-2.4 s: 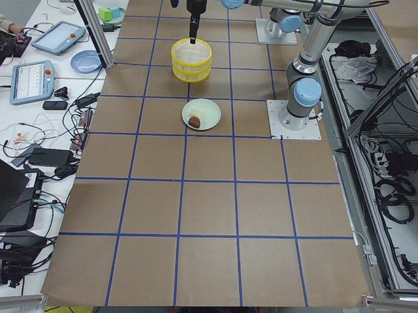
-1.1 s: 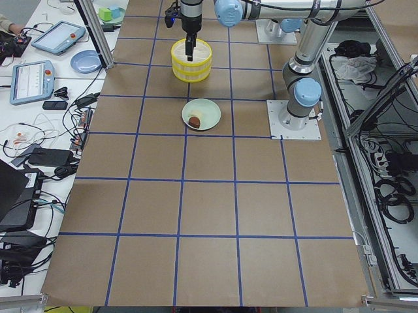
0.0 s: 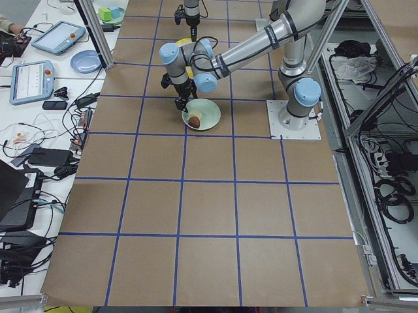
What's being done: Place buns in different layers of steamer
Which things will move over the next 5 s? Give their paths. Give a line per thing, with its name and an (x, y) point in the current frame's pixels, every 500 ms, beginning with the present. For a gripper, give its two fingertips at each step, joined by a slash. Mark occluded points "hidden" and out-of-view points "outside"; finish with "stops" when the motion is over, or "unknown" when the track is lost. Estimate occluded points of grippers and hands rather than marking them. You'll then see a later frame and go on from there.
yellow steamer layer: (191, 56) (196, 40) (200, 23) (204, 7) (205, 5) (205, 5) (205, 5) (205, 5) (204, 13) (199, 34) (195, 49)
white bun: (195, 114) (195, 114) (195, 114) (195, 114) (189, 92) (181, 66) hidden hidden hidden hidden hidden
left gripper: (182, 112)/(184, 106) (185, 113)/(187, 107) (188, 114)/(190, 109) (191, 115)/(192, 110) (185, 93)/(186, 88) (177, 68)/(178, 63) (184, 61)/(186, 56) (187, 61)/(188, 55) (181, 75)/(183, 69) (175, 99)/(176, 93) (183, 117)/(185, 110)
right gripper: (194, 42)/(194, 38) outside outside outside outside outside outside outside (201, 8)/(201, 5) (198, 23)/(198, 20) (195, 37)/(195, 34)

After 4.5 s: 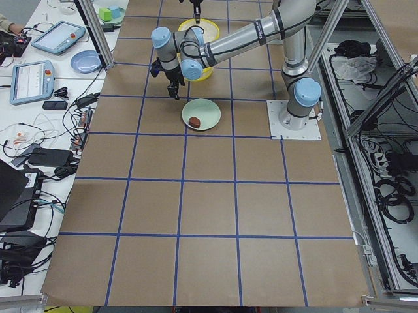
yellow steamer layer: (199, 35) (195, 49) (195, 52) stops
brown bun: (194, 122) (194, 122) (194, 122) (195, 122) (193, 114) (187, 94) (186, 80) (190, 71) (194, 62) (195, 58) (195, 58)
left gripper: (175, 100)/(176, 93) (183, 117)/(185, 111) (186, 122)/(188, 116) (191, 123)/(193, 117) (192, 116)/(194, 111) (185, 95)/(186, 90) (184, 80)/(185, 75) (186, 67)/(188, 62) (189, 55)/(190, 50) (188, 56)/(189, 51) (186, 62)/(187, 56)
right gripper: (198, 23)/(198, 21) (195, 37)/(195, 35) (195, 41)/(195, 38) (195, 42)/(195, 38) (195, 43)/(195, 38) outside outside outside outside outside outside

